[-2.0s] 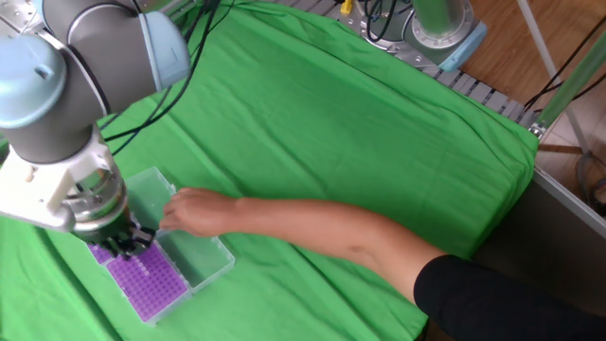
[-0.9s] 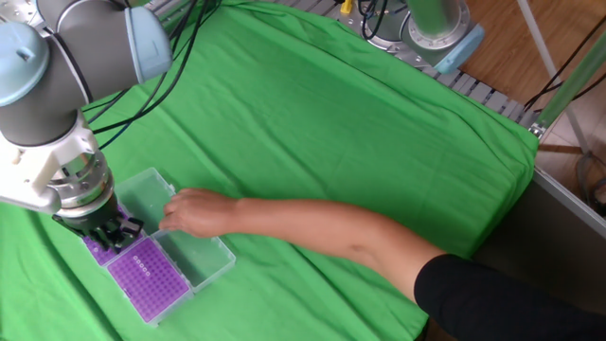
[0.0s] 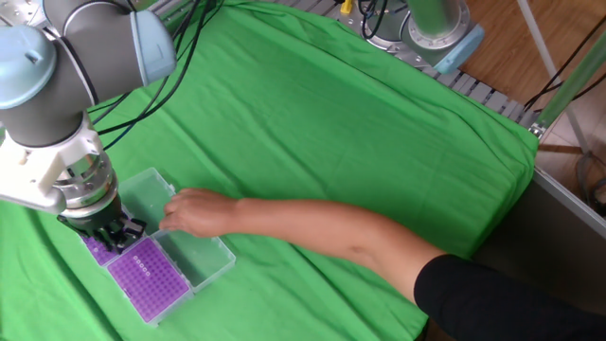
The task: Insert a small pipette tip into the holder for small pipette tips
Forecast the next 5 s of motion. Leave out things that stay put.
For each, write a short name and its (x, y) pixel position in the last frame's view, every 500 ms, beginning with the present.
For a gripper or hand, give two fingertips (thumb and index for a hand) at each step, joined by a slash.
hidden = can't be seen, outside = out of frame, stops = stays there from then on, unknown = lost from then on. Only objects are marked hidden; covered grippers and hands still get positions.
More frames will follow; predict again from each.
small pipette tip: (116, 248) (116, 248) (117, 246) (117, 244) (124, 254) (134, 271) (141, 283) (144, 282) stops
gripper: (125, 250)/(114, 248) (123, 248)/(118, 246) (118, 242)/(117, 242) (118, 235)/(117, 235) (126, 244)/(126, 244) (140, 266)/(139, 265) (144, 276)/(143, 276) (147, 277)/(147, 277) stops

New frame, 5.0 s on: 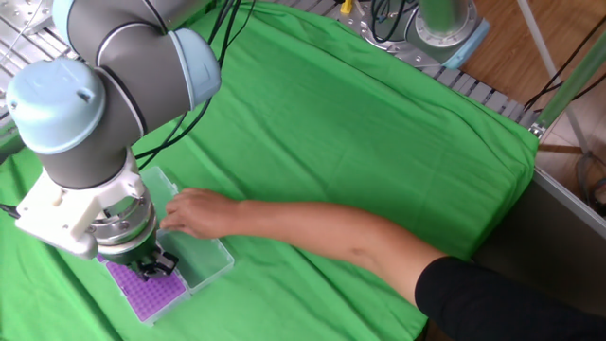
small pipette tip: hidden hidden hidden hidden (98, 248) (98, 248) (98, 248) (98, 249) (98, 249) (98, 247) (110, 256)
gripper: (149, 274)/(148, 274) (157, 273)/(145, 268) (151, 265)/(138, 261) (126, 254)/(112, 251) (109, 244)/(95, 242) (105, 246)/(91, 244) (106, 249)/(92, 247) (107, 251)/(95, 249) (105, 252)/(100, 251) (100, 241)/(96, 240) (108, 245)/(104, 244)

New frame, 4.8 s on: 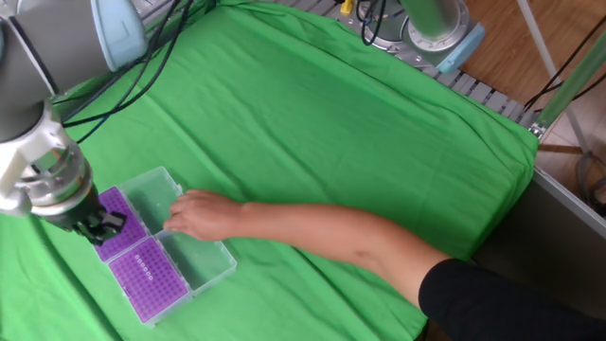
clear tip box with purple rack: (134, 214) (134, 214) (134, 215) (134, 216) (134, 218) (134, 218) (134, 218) (134, 219) (137, 220) (146, 219) (149, 219)
clear tip box with purple rack: (172, 268) (172, 268) (171, 269) (169, 271) (169, 273) (169, 273) (169, 273) (170, 274) (174, 274) (197, 260) (205, 256)
small pipette tip: (151, 278) hidden hidden hidden hidden hidden hidden hidden (155, 287) (182, 275) (193, 271)
small pipette tip: (99, 246) (125, 271) (140, 287) (145, 293) (147, 294) (147, 294) (149, 292) (151, 291) (155, 290) (186, 278) (196, 273)
human hand: (174, 230)/(163, 226) (174, 231)/(163, 227) (174, 232)/(162, 228) (173, 234)/(161, 230) (172, 236)/(161, 232) (172, 236)/(161, 232) (173, 236)/(162, 233) (174, 237)/(162, 234) (177, 237)/(166, 235) (190, 228)/(179, 226) (240, 247)/(230, 238)
gripper: (104, 241)/(101, 240) (127, 264)/(124, 264) (146, 283)/(144, 282) (149, 287)/(147, 286) (150, 288)/(148, 287) (150, 288)/(148, 287) (150, 290)/(146, 289) (158, 290)/(143, 284) (153, 276)/(144, 272) (138, 237)/(137, 236) (137, 199)/(136, 199)

